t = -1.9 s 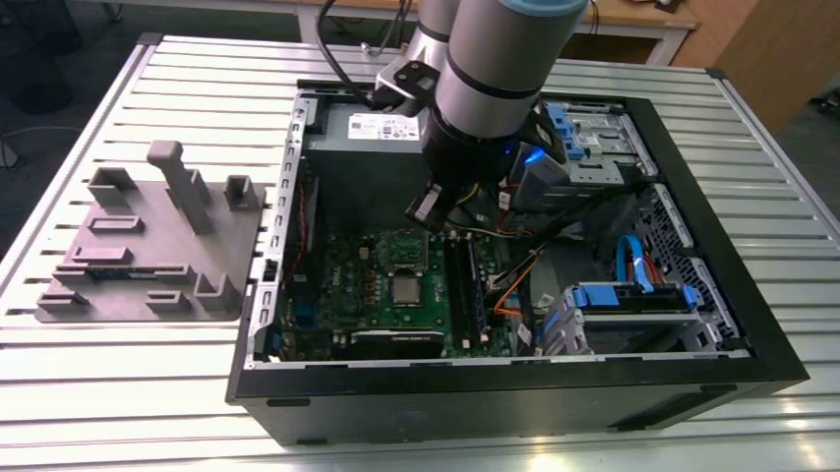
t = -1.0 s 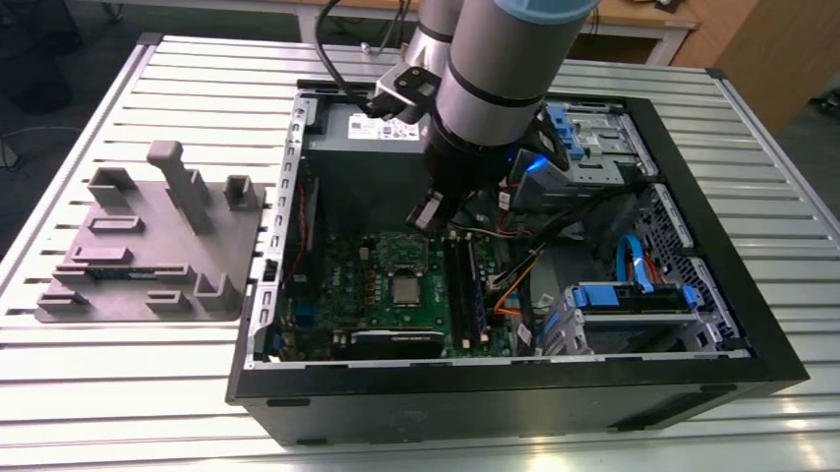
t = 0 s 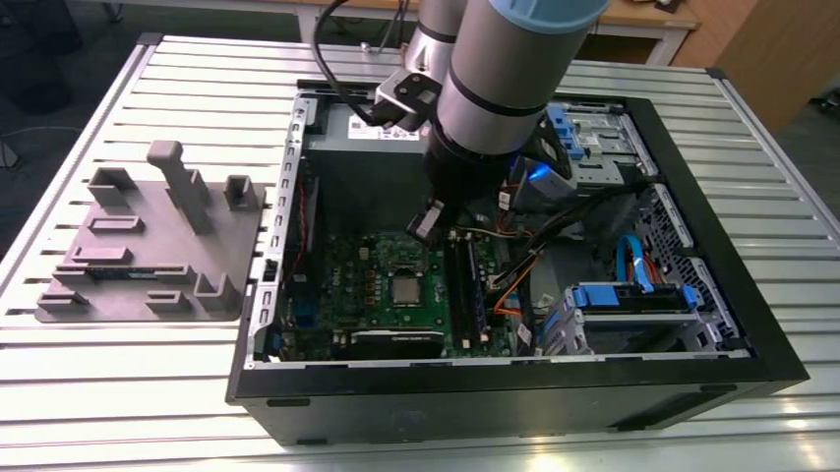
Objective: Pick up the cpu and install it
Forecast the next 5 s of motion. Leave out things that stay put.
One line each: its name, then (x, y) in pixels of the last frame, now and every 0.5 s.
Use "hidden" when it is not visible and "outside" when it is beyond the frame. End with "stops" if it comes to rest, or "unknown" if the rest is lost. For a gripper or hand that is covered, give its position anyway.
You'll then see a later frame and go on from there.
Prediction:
metal CPU socket cover: (407, 254) (407, 256) (407, 261) (407, 270) (407, 279) (407, 287) stops

